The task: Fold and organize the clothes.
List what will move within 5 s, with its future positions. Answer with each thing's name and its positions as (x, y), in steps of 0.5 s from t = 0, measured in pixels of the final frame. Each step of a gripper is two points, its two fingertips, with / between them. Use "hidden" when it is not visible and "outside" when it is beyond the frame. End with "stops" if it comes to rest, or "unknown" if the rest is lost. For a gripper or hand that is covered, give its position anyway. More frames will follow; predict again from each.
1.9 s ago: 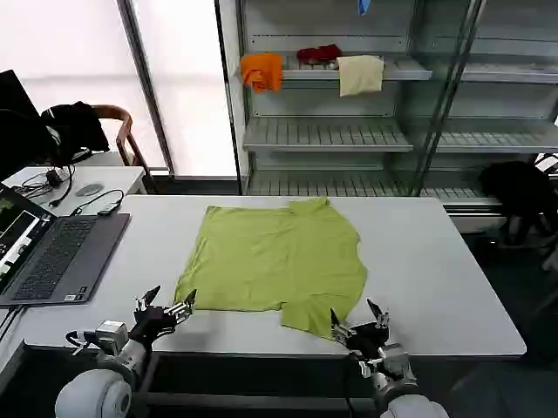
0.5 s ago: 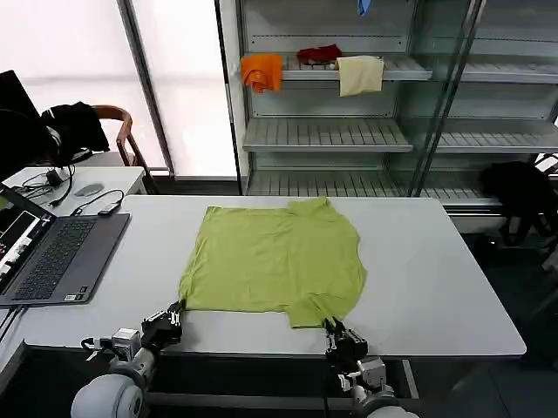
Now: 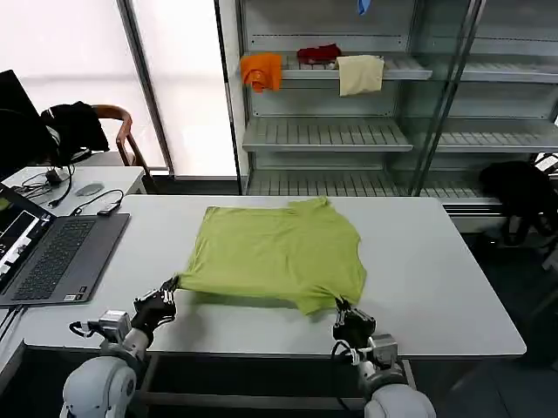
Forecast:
green T-shirt: (276, 253) (277, 245) (277, 243) (277, 242) (277, 242) (277, 241) (276, 241) (275, 241) (274, 243) (269, 254) (263, 271)
robot's left gripper: (176, 279)/(176, 279) (185, 265)/(185, 265) (190, 257)/(190, 257) (177, 253)/(204, 255) (175, 252)/(202, 255) (174, 263)/(202, 265) (178, 268)/(201, 271) (191, 274)/(192, 274) (194, 274)/(194, 274) (183, 279)/(183, 279) (168, 315)/(168, 315)
robot's right gripper: (341, 284)/(341, 284) (336, 257)/(336, 257) (332, 248)/(332, 248) (321, 240)/(348, 237) (335, 223)/(362, 220) (343, 241)/(371, 238) (346, 261)/(374, 258) (357, 268)/(357, 268) (355, 270)/(355, 270) (354, 278)/(354, 278) (354, 310)/(354, 310)

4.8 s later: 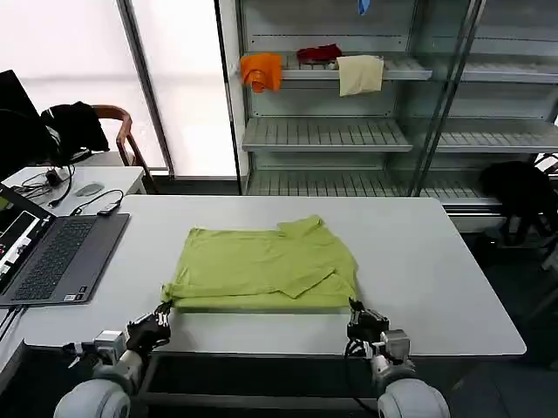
green T-shirt: (263, 267) (262, 277) (260, 286) (260, 288) stops
robot's left gripper: (172, 299)/(172, 299) (160, 330)/(174, 330) (145, 327)/(178, 327) (144, 301)/(176, 302) (161, 251)/(190, 252) (175, 236)/(201, 239) (175, 243)/(196, 245) (186, 248)/(186, 248) (191, 245)/(192, 245) (190, 237)/(191, 237) (188, 248)/(189, 248)
robot's right gripper: (355, 296)/(355, 296) (352, 326)/(352, 326) (344, 313)/(377, 307) (333, 271)/(365, 266) (316, 240)/(343, 236) (311, 228)/(336, 225) (313, 230)/(337, 226) (322, 234)/(322, 234) (320, 237)/(320, 237) (312, 226)/(312, 226) (320, 234)/(320, 234)

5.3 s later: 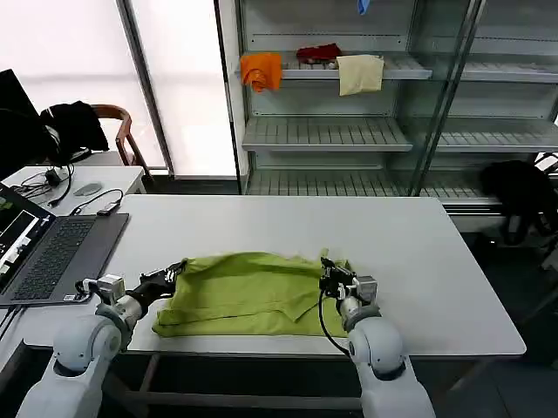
green T-shirt: (257, 295) (259, 302) (259, 303) (261, 304) (262, 304) (262, 304) (262, 304) (264, 304) (265, 304) (256, 303) (237, 300)
robot's left gripper: (185, 261)/(186, 261) (178, 276)/(178, 276) (177, 283)/(177, 283) (163, 284)/(190, 288) (153, 290)/(182, 290) (162, 293)/(190, 290) (171, 296)/(195, 293) (183, 295)/(192, 294) (187, 293)/(188, 293) (179, 291)/(179, 291) (148, 275)/(148, 275)
robot's right gripper: (326, 253)/(326, 253) (331, 269)/(331, 269) (334, 278)/(334, 278) (337, 280)/(367, 274) (357, 259)/(388, 256) (356, 258)/(387, 255) (358, 257)/(388, 255) (359, 257)/(390, 255) (360, 257)/(390, 255) (360, 256)/(391, 254) (365, 255)/(396, 253)

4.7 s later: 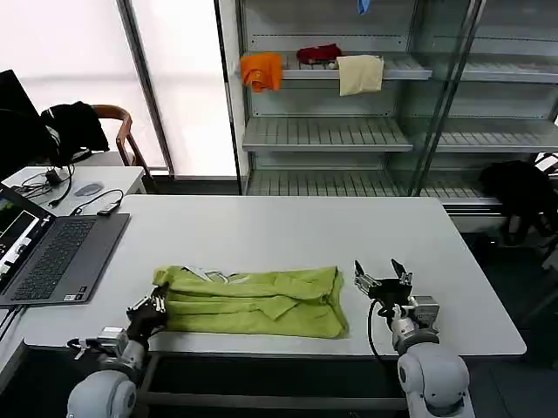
green T-shirt: (250, 302) (227, 298) (205, 293) (194, 292) (200, 294) (207, 296) (208, 297) stops
robot's left gripper: (173, 286)/(173, 286) (121, 262)/(121, 262) (96, 237)/(96, 237) (173, 248)/(173, 248) (220, 266)/(221, 266) (230, 271)/(258, 284) (245, 261)/(275, 272) (180, 265)/(209, 270) (163, 278)/(191, 280) (177, 285)/(178, 285) (183, 286)/(183, 286)

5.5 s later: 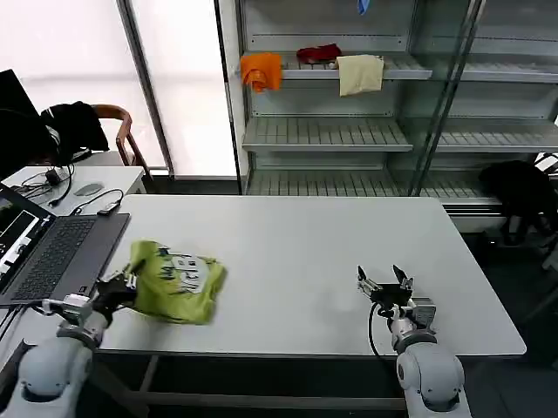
green T-shirt: (173, 284) (113, 259) (166, 261) (214, 265) (243, 275) (254, 285) (254, 285) (253, 285) (262, 282) (279, 276) (289, 274)
robot's left gripper: (159, 271)/(159, 271) (98, 236)/(99, 237) (135, 241)/(136, 242) (218, 240)/(219, 240) (254, 240)/(283, 251) (255, 233)/(284, 242) (199, 231)/(229, 236) (181, 235)/(211, 237) (175, 236)/(205, 238) stops
robot's right gripper: (367, 261)/(397, 260) (363, 264)/(393, 264) (367, 270)/(396, 270) (369, 269)/(398, 269) (364, 270)/(393, 269) (341, 262)/(369, 261) (298, 278)/(325, 276) (292, 288)/(292, 288) (292, 288)/(292, 288) (315, 262)/(315, 262) (317, 260)/(343, 257)

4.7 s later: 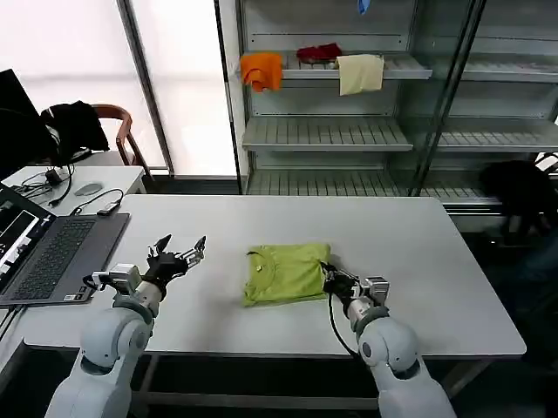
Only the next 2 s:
robot's right gripper: (324, 259)/(324, 259) (320, 260)/(346, 257) (341, 263)/(369, 256) (381, 261)/(410, 255) (400, 258)/(430, 252)

